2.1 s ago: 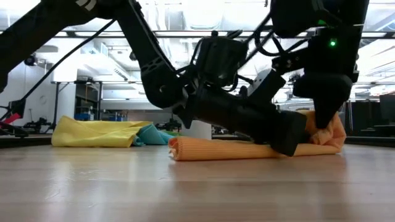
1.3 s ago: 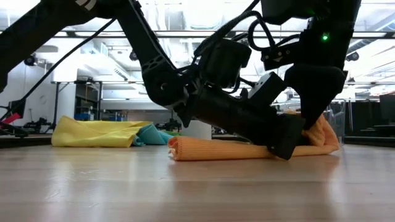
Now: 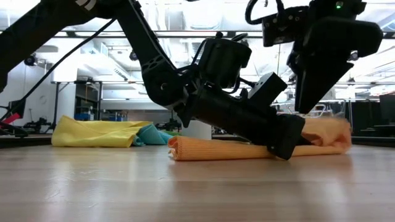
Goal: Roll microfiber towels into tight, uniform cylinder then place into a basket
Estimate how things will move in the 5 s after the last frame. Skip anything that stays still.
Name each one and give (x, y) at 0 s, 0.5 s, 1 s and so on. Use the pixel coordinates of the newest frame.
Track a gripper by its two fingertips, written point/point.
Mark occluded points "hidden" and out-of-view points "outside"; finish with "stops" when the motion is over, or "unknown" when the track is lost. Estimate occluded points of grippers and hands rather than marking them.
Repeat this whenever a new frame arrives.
orange microfiber towel: (264, 144) (265, 145) (265, 145) (265, 144) (264, 141) (264, 141) (265, 142) (264, 142) (263, 141) (261, 143) (255, 143)
robot's right gripper: (304, 111)/(300, 109) (339, 111)/(342, 109) (357, 144)/(358, 144) (324, 142)/(325, 142) (305, 118)/(305, 118) (311, 118)/(311, 118) (329, 126)/(329, 126) (345, 146)/(345, 146) (324, 127)/(324, 127) (312, 115)/(312, 116) (304, 137)/(304, 137)

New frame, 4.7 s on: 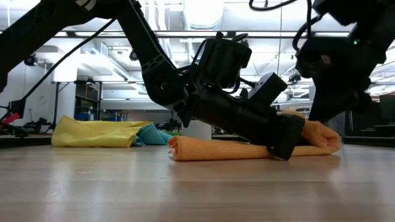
orange microfiber towel: (260, 143) (252, 143) (243, 143) (240, 143) (239, 142) (239, 142) (240, 143) stops
robot's left gripper: (307, 155)/(307, 155) (300, 150)/(300, 150) (293, 145)/(293, 145) (284, 137)/(284, 137) (259, 133)/(259, 133) (275, 138)/(275, 138) (279, 142)/(279, 142) (287, 144)/(287, 144) (285, 146)/(285, 146) (275, 135)/(275, 135) (261, 133)/(261, 133)
robot's right gripper: (310, 127)/(310, 127) (300, 131)/(300, 131) (287, 124)/(287, 124) (286, 123)/(286, 123) (285, 122)/(285, 122) (284, 121)/(284, 121) (282, 120)/(282, 120) (280, 118)/(280, 118) (284, 135)/(284, 135) (285, 136)/(285, 136) (292, 139)/(292, 139)

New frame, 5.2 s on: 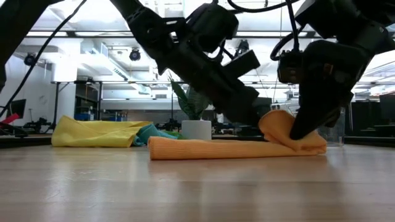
robot's left gripper: (264, 124)/(264, 124) (273, 112)/(273, 112) (285, 106)/(285, 106) (279, 115)/(279, 115) (281, 105)/(281, 105) (280, 116)/(280, 116) (277, 144)/(277, 144) stops
robot's right gripper: (293, 137)/(293, 137) (286, 137)/(286, 137) (287, 140)/(287, 140) (286, 139)/(286, 139) (285, 138)/(285, 138) (286, 138)/(286, 139) (286, 138)/(286, 138) (293, 105)/(293, 105) (295, 127)/(295, 127) (302, 154)/(302, 154) (313, 128)/(313, 128)

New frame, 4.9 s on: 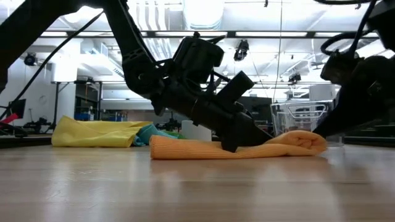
orange microfiber towel: (240, 146) (240, 146) (243, 147) (252, 143) (254, 143) (252, 144) (250, 145) stops
robot's left gripper: (276, 145)/(276, 145) (276, 144)/(276, 144) (276, 145)/(276, 145) (275, 146)/(275, 146) (267, 119)/(267, 119) (295, 116)/(295, 116) (284, 143)/(284, 143) (284, 147)/(284, 147) stops
robot's right gripper: (314, 135)/(314, 135) (307, 137)/(307, 137) (330, 157)/(330, 157) (324, 131)/(324, 131) (319, 146)/(319, 146) (318, 146)/(318, 146) (318, 146)/(318, 146) (304, 125)/(304, 125) (301, 142)/(301, 142) (315, 135)/(315, 135) (318, 129)/(318, 129)

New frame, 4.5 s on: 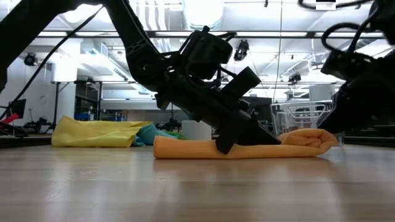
orange microfiber towel: (248, 146) (248, 146) (249, 147) (249, 147) (249, 147) (249, 147) (249, 147) (246, 145) (261, 146) (272, 145) (275, 143)
robot's left gripper: (282, 150)/(282, 150) (283, 149)/(283, 149) (283, 149)/(283, 149) (283, 148)/(283, 148) (284, 147)/(284, 147) (283, 148)/(283, 148) (283, 148)/(283, 148) (280, 151)/(280, 151) (292, 138)/(292, 138) (315, 124)/(315, 124) (313, 150)/(313, 150)
robot's right gripper: (315, 135)/(315, 135) (318, 129)/(318, 129) (341, 156)/(341, 156) (331, 110)/(331, 110) (329, 131)/(335, 141) (313, 128)/(323, 143) (303, 134)/(313, 148) (303, 132)/(307, 140) (322, 146)/(322, 146) (329, 138)/(330, 138) (329, 136)/(329, 136)

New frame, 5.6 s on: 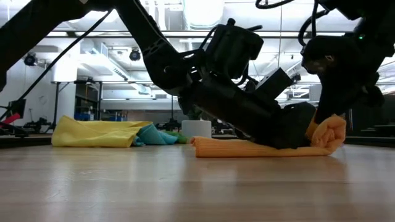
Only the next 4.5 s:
orange microfiber towel: (275, 140) (269, 141) (266, 139) (264, 138) (266, 138) (270, 139) (270, 138) (273, 138) stops
robot's left gripper: (309, 154)/(309, 154) (307, 153)/(307, 153) (298, 142)/(298, 142) (281, 128)/(281, 128) (267, 141)/(267, 141) (284, 155)/(284, 155) (277, 148)/(277, 148) (285, 132)/(285, 132) (292, 145)/(292, 145) (298, 140)/(298, 140)
robot's right gripper: (318, 122)/(318, 123) (308, 128)/(309, 128) (306, 127)/(307, 127) (307, 127)/(307, 127) (307, 127)/(307, 128) (307, 127)/(307, 127) (313, 125)/(313, 126) (316, 126)/(316, 126) (316, 126)/(316, 126) (304, 122)/(304, 123)

